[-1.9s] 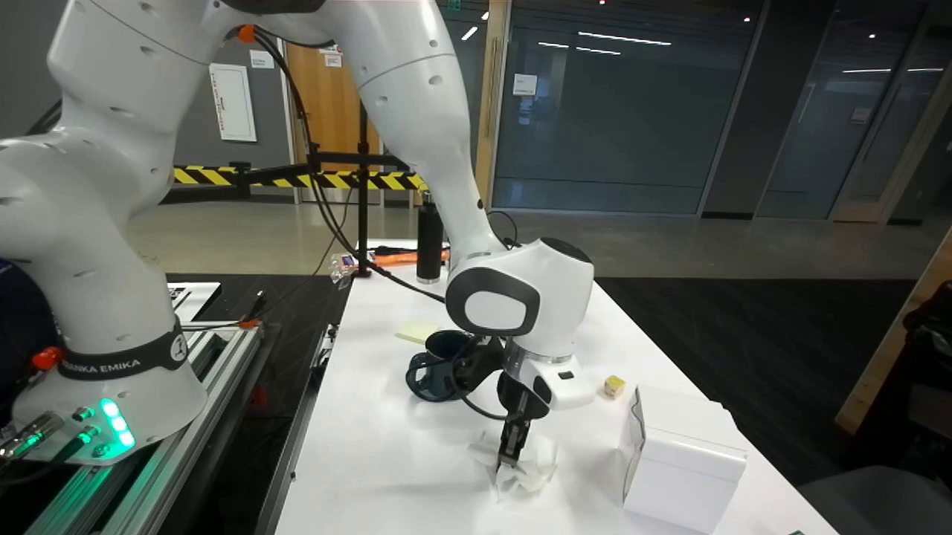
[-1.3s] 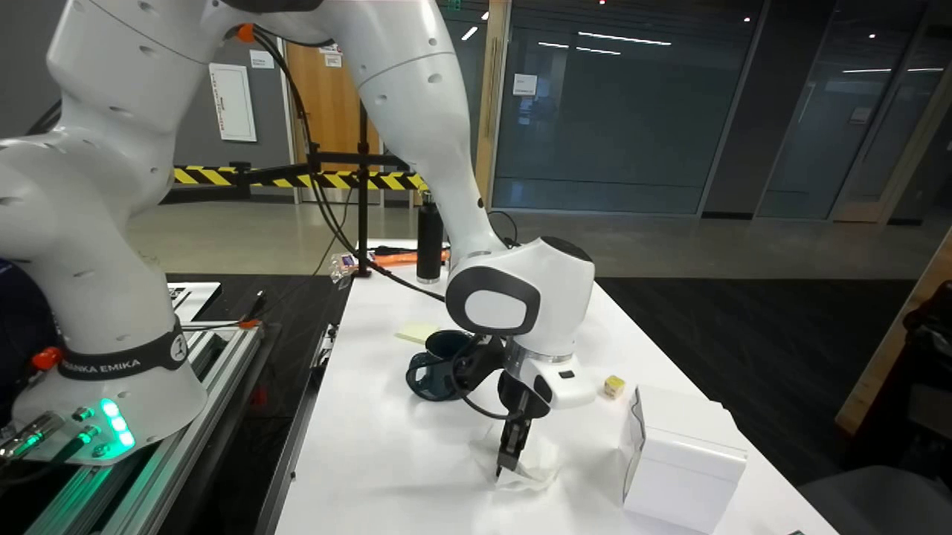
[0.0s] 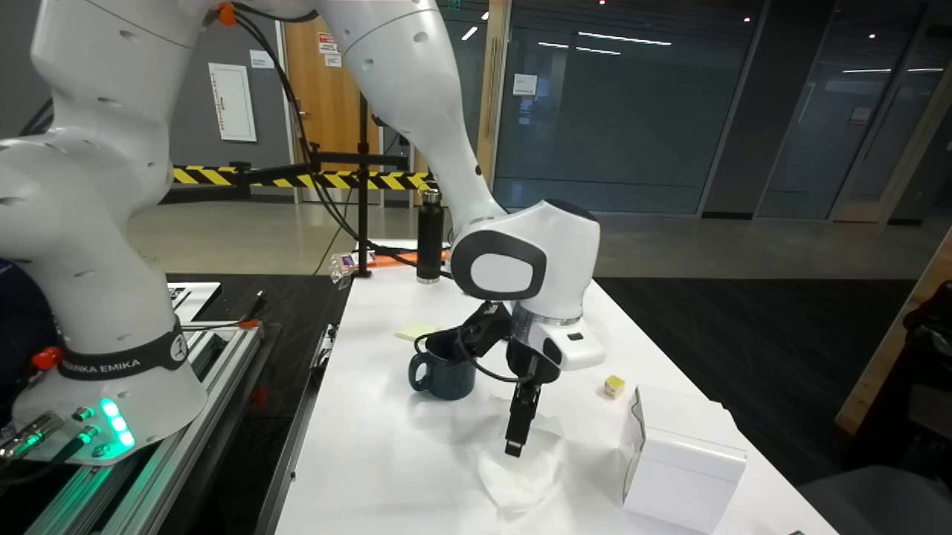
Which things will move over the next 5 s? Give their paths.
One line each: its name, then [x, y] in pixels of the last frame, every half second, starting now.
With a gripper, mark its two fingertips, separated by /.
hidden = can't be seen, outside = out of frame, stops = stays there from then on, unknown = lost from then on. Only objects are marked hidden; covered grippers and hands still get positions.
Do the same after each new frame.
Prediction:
white folded napkin: [522, 444] [523, 424] [515, 418] [515, 417] [513, 414] [510, 408] [512, 398] [509, 402] [511, 406] stops
gripper: [514, 453]/[523, 415] [514, 438]/[524, 401] [508, 431]/[518, 395] [507, 431]/[518, 395] [507, 425]/[515, 388] [519, 403]/[517, 366] [529, 386]/[521, 350] [519, 393]/[515, 360] [517, 391]/[515, 377] [517, 389]/[516, 385] [520, 400]/[519, 375]

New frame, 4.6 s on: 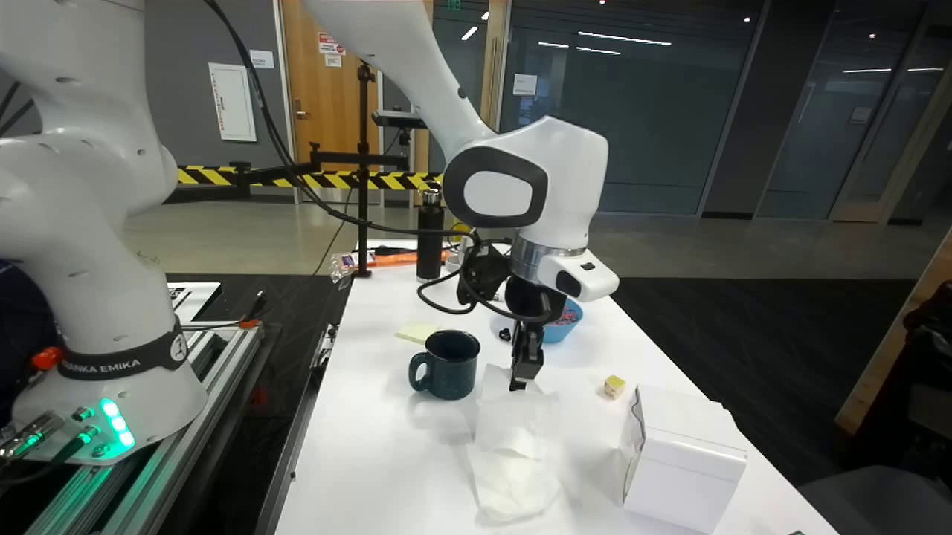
white folded napkin: [515, 409] [517, 407] [534, 394] [545, 369] [525, 421] [520, 435] [515, 450] [517, 460] [521, 459] [537, 473] [549, 481]
white crumpled napkin: [513, 479] [513, 480] [513, 480] [513, 480] [513, 480] [514, 484] [515, 489] [517, 493] [516, 493] [528, 501] [537, 505]
gripper: [517, 391]/[517, 383] [521, 402]/[519, 372] [533, 388]/[536, 350] [544, 359]/[547, 323] [522, 411]/[529, 374] [499, 451]/[509, 411] [499, 454]/[509, 415] [501, 470]/[511, 433] [510, 470]/[513, 453] [522, 467]/[522, 467] [538, 497]/[538, 497]

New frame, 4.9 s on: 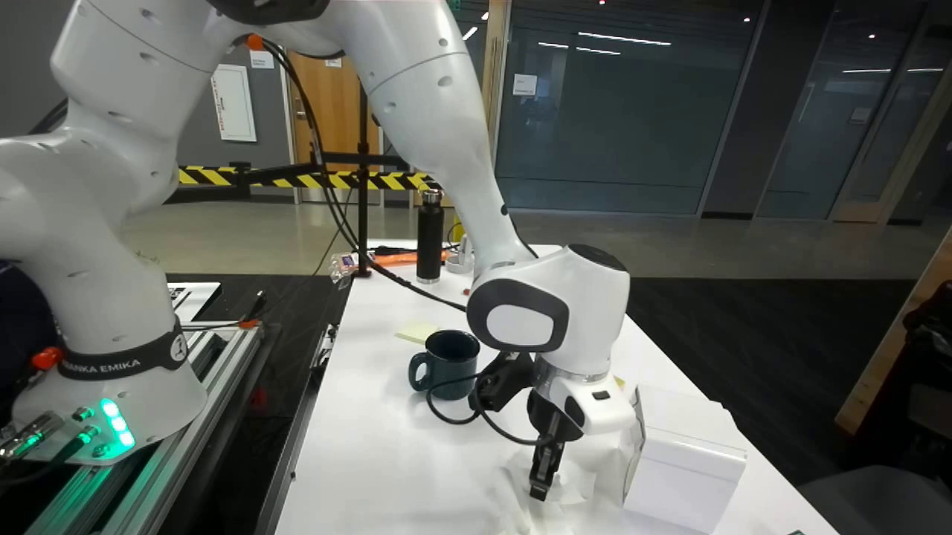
white folded napkin: [550, 484] [538, 457] [527, 429] [535, 447] [549, 475] [549, 471] [539, 441] [544, 420] [552, 386] [552, 364] [544, 372]
white crumpled napkin: [538, 508] [530, 481] [522, 455] [529, 474] [537, 504] [537, 500] [532, 474] [530, 467] stops
gripper: [538, 496]/[538, 495] [533, 473]/[533, 473] [525, 435]/[525, 434] [528, 441]/[528, 441] [548, 490]/[548, 489] [545, 484]/[545, 483] [533, 447]/[534, 447] [537, 441]/[539, 432] [544, 411]/[549, 384] [546, 397]/[552, 363] [533, 398]/[540, 366]

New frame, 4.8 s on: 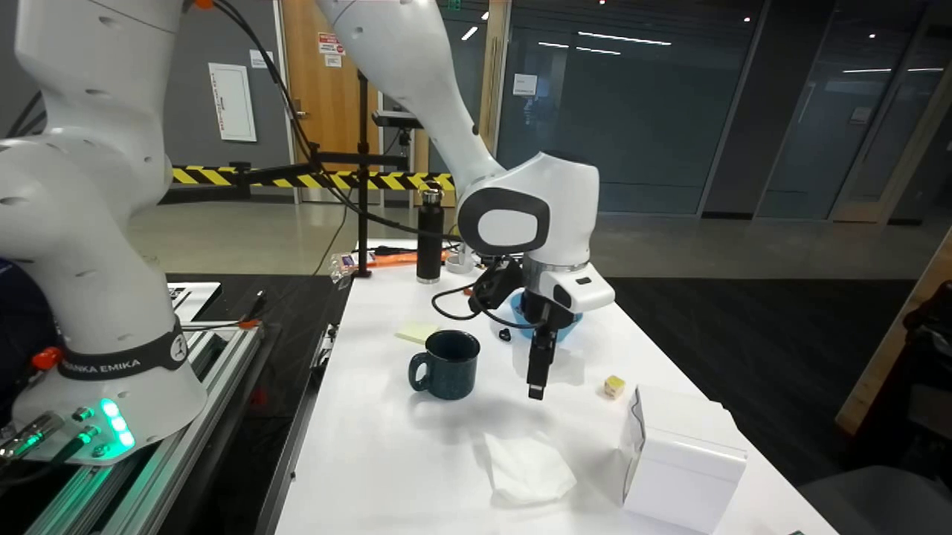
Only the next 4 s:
white folded napkin: [549, 361] [536, 387] [525, 410] stops
gripper: [537, 397]/[544, 363] [536, 399]/[542, 366] [529, 393]/[535, 362] [515, 377]/[518, 348] [499, 352]/[501, 325] [493, 338]/[493, 313] [492, 330]/[490, 306] [494, 322]/[491, 298] [494, 320]/[490, 297]

